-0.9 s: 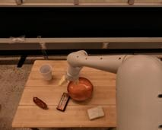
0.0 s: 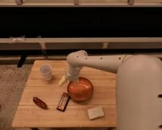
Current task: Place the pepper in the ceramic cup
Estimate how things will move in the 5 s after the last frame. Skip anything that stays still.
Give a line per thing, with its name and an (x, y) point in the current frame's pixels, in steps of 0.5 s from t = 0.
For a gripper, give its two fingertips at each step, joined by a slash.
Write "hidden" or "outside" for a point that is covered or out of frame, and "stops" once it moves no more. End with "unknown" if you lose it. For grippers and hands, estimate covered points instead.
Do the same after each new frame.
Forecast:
robot's right gripper: (60, 86)/(76, 86) (60, 86)/(76, 86) (60, 86)/(76, 86) (60, 86)/(76, 86) (48, 91)/(64, 84) (30, 101)/(46, 87) (28, 111)/(42, 94) (28, 113)/(42, 97) (29, 113)/(42, 99) (34, 107)/(39, 102) (33, 103)/(37, 99)

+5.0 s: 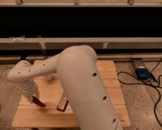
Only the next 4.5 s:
dark red pepper: (38, 101) (36, 90) (34, 78) (32, 66) (35, 63) (41, 63) (43, 66) (44, 70) (45, 71) (45, 71)
robot's right gripper: (33, 103)/(37, 99) (29, 91)/(34, 88) (24, 73)/(28, 71) (26, 62)/(30, 61) (31, 61)/(35, 60) (37, 60)/(40, 59) (38, 62)/(49, 61) (37, 63)/(52, 61) (36, 62)/(51, 60) (36, 63)/(51, 58)

